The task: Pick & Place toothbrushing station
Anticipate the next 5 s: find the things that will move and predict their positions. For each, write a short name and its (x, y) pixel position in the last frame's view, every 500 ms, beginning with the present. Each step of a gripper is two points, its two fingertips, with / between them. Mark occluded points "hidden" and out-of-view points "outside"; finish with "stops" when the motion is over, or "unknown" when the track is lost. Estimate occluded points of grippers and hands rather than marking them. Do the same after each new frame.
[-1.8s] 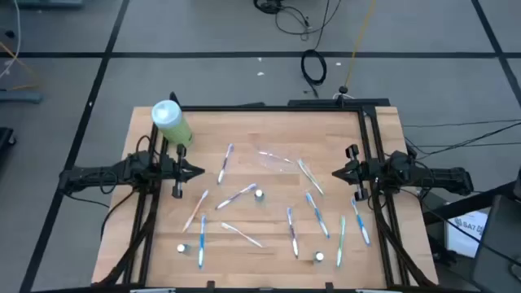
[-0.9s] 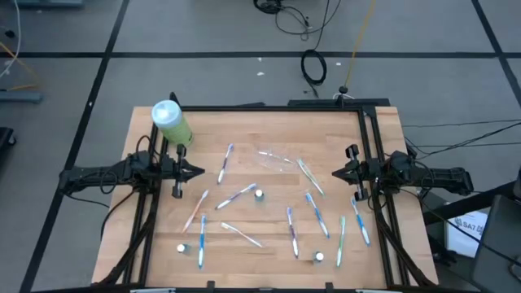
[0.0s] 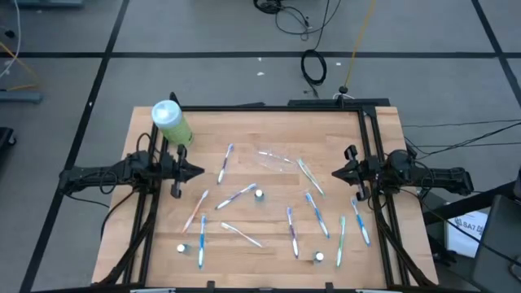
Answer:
orange and white toothbrush: (195, 211) (195, 211) (195, 211) (195, 211) (195, 211) (195, 211) (195, 211) (194, 210) (207, 189) (228, 157) (249, 132)
robot's left gripper: (205, 171)/(205, 172) (201, 169)/(201, 171) (211, 169)/(211, 171) (211, 174)/(211, 176) (200, 184)/(203, 191) (197, 195)/(202, 202) (198, 198)/(202, 202) (201, 200)/(201, 200) (221, 181)/(221, 182) (250, 141)/(250, 141) (252, 120)/(252, 121)
robot's right gripper: (330, 175)/(330, 175) (334, 161)/(334, 160) (330, 157)/(330, 153) (321, 163)/(322, 152) (322, 162)/(323, 152) (321, 163)/(322, 152) (321, 162)/(322, 152) (321, 158)/(323, 148) stops

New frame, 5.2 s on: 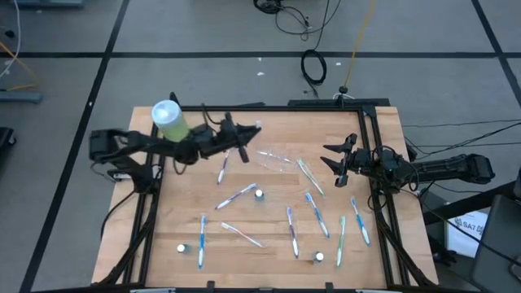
orange and white toothbrush: (256, 136) (260, 140) (261, 142) (261, 143) (261, 143) (261, 143) (262, 143) (265, 144) stops
robot's left gripper: (261, 128)/(262, 129) (264, 132)/(265, 132) (262, 131)/(265, 134) (256, 121)/(262, 129) (240, 133)/(245, 144) (241, 158)/(243, 169) (243, 170)/(243, 182) stops
robot's right gripper: (321, 156)/(323, 146) (321, 156)/(323, 146) (321, 156)/(323, 146) (321, 156)/(323, 146) (321, 156)/(323, 146) (317, 171)/(316, 160) (303, 182)/(302, 171) (277, 193)/(276, 183) (264, 200)/(262, 185) (257, 200)/(256, 186) (257, 197)/(257, 187)

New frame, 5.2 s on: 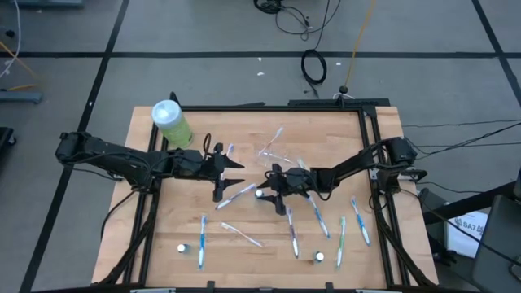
teal toothpaste tube with white cap: (259, 195) (259, 193) (259, 193) (260, 193) (259, 192) (259, 192) (259, 190) (258, 182) (263, 165) (277, 151) (282, 151)
robot's left gripper: (244, 168)/(245, 180) (244, 168)/(244, 180) (244, 168)/(244, 181) (244, 169)/(244, 181) (243, 169)/(243, 181) (243, 169)/(243, 181) (243, 169)/(243, 181) (232, 164)/(232, 176) (224, 161)/(225, 173) stops
robot's right gripper: (258, 197)/(257, 188) (253, 195)/(253, 190) (255, 183)/(255, 179) (258, 186)/(258, 181) (252, 194)/(252, 180) (254, 193)/(254, 183) (254, 190)/(254, 186) (254, 183)/(254, 179) (262, 158)/(263, 153) (275, 148)/(277, 144) (279, 149)/(281, 145)

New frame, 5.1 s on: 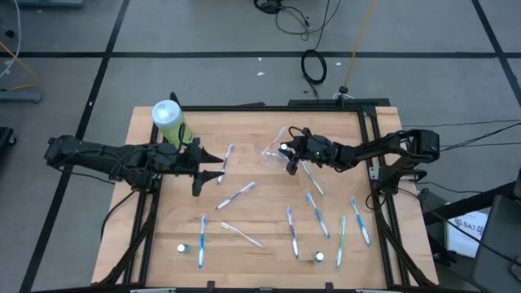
green and white toothbrush: (312, 177) (312, 177) (312, 177) (312, 177) (312, 177) (312, 177) (311, 177) (310, 177) (311, 172) (311, 158) (309, 140)
robot's right gripper: (278, 149)/(280, 145) (276, 149)/(279, 144) (275, 149)/(279, 141) (275, 160)/(278, 150) (289, 193)/(288, 184) (306, 170)/(311, 163) (305, 171)/(310, 164) (305, 171)/(308, 168) (307, 164)/(308, 164) (311, 147)/(311, 147) (306, 133)/(306, 133)

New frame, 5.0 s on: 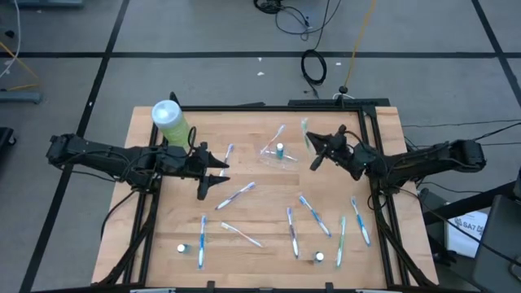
green and white toothbrush: (309, 140) (295, 143) (290, 140) (292, 146) (294, 149) (292, 147) stops
robot's left gripper: (230, 167)/(230, 178) (231, 164)/(231, 176) (231, 164)/(232, 176) (231, 165)/(231, 177) (231, 165)/(231, 177) (230, 166)/(230, 178) (221, 153)/(227, 161) (223, 151)/(231, 157) (224, 153)/(232, 158) (224, 155)/(229, 158) (226, 157)/(226, 157)
robot's right gripper: (306, 133)/(306, 133) (294, 138)/(294, 138) (289, 136)/(289, 136) (287, 144)/(287, 144) (294, 146)/(294, 146) (292, 148)/(296, 144) (293, 143)/(298, 136) stops

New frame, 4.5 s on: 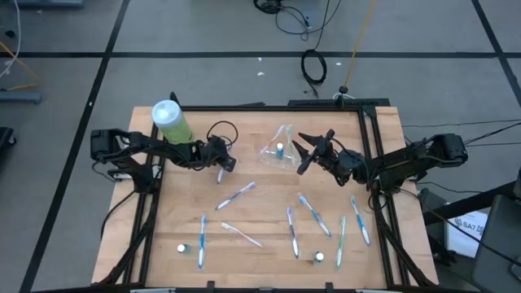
purple and white toothbrush: (225, 164) (221, 162) (243, 157) (246, 133) (260, 132) (271, 133) (270, 140) stops
robot's left gripper: (224, 155)/(229, 158) (226, 157)/(226, 157) (248, 151)/(248, 151) (249, 126)/(249, 126) (270, 121)/(270, 122) (274, 126)/(274, 126) (274, 135)/(274, 135) (271, 136)/(272, 137) (268, 135)/(274, 140) (261, 142)/(265, 150) (241, 169)/(243, 178)

